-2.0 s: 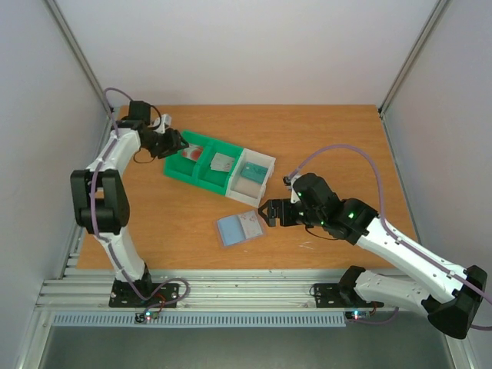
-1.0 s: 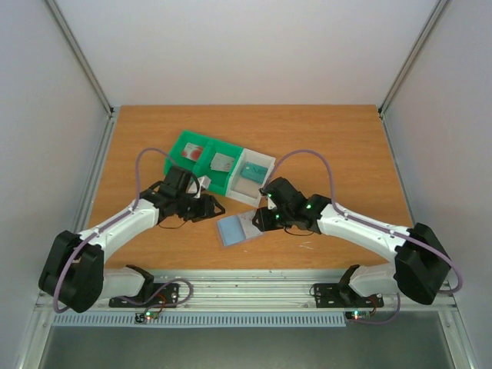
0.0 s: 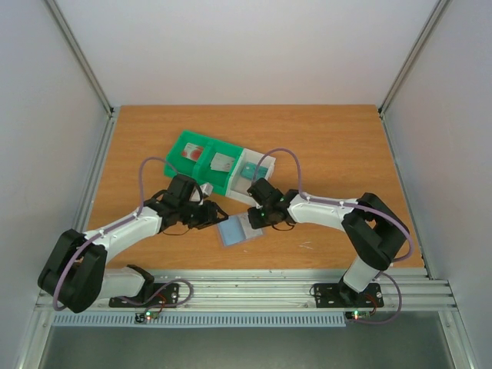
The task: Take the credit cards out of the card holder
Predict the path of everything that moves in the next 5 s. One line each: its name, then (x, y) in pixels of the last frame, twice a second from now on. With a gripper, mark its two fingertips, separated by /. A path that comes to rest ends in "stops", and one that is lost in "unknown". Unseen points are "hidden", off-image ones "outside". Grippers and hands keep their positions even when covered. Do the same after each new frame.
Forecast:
blue card holder: (240, 228) (235, 231) (233, 232) stops
white patterned credit card: (250, 224) (245, 229) (243, 230) (243, 230) (240, 230) (239, 229) (239, 229) (237, 229) (236, 229) (233, 229) (228, 227)
robot's left gripper: (221, 220)/(229, 218) (225, 226)/(232, 224) (230, 227)/(236, 225) (230, 229)/(236, 227) (231, 229)/(235, 228) (232, 229)/(234, 228) (233, 228)/(233, 228) (231, 228)/(231, 228) (229, 228)/(229, 228) (227, 227)/(227, 227) (221, 226)/(221, 226)
robot's right gripper: (250, 220)/(255, 216) (246, 224)/(250, 221) (248, 228)/(251, 226) (249, 229)/(251, 228) (245, 229)/(246, 229) (245, 229)/(245, 229) (246, 229)/(246, 229) (246, 228)/(246, 228) (246, 228)/(246, 228) stops

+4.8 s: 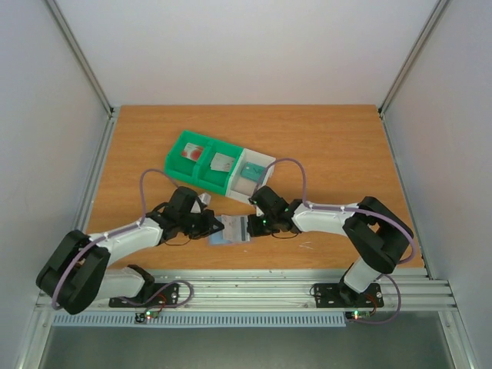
white patterned credit card: (231, 228) (226, 228) (231, 234) (236, 241) (237, 243) (236, 236) (233, 212) (233, 190) (233, 181) (232, 179) (228, 179)
robot's left gripper: (223, 227)/(223, 227) (220, 223)/(220, 223) (226, 231)/(226, 231) (230, 239)/(230, 239) (231, 241)/(231, 241) (226, 233)/(230, 235) (210, 213)/(217, 214) (210, 205)/(212, 203) (218, 195)/(218, 192) (220, 191)/(220, 190) (215, 191)/(215, 191)
robot's right gripper: (248, 228)/(248, 227) (249, 222)/(253, 219) (252, 224)/(259, 213) (246, 232)/(252, 217) (241, 239)/(244, 229) (238, 231)/(238, 231) (239, 208)/(239, 208) (240, 186)/(240, 186) (238, 178)/(238, 178) (237, 178)/(237, 178) (240, 184)/(248, 182)

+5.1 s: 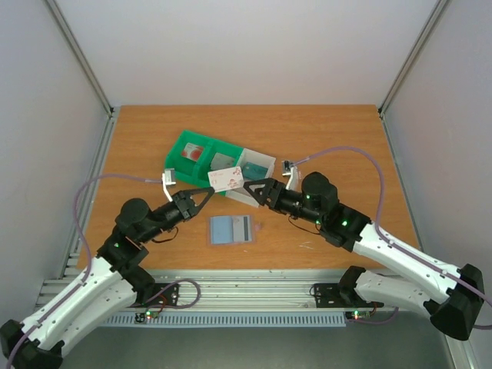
white patterned credit card: (226, 179) (218, 170) (206, 159) (210, 157) (216, 149) (221, 152) (222, 154) (222, 159) stops
robot's left gripper: (214, 189)/(214, 189) (203, 177)/(203, 177) (196, 161)/(196, 161) (202, 156)/(202, 156) (209, 147)/(209, 147) (216, 150)/(216, 150) (216, 150)/(219, 149) (210, 143)/(220, 139) (194, 147)/(214, 140) (175, 179)/(197, 177) (171, 200)/(191, 198)
robot's right gripper: (243, 189)/(255, 185) (259, 207)/(279, 194) (264, 214)/(284, 198) (267, 215)/(288, 198) (264, 212)/(286, 196) (259, 208)/(282, 193) (259, 206)/(282, 191) (260, 206)/(284, 191) (267, 202)/(292, 186) (275, 202)/(302, 188) (284, 202)/(312, 188)

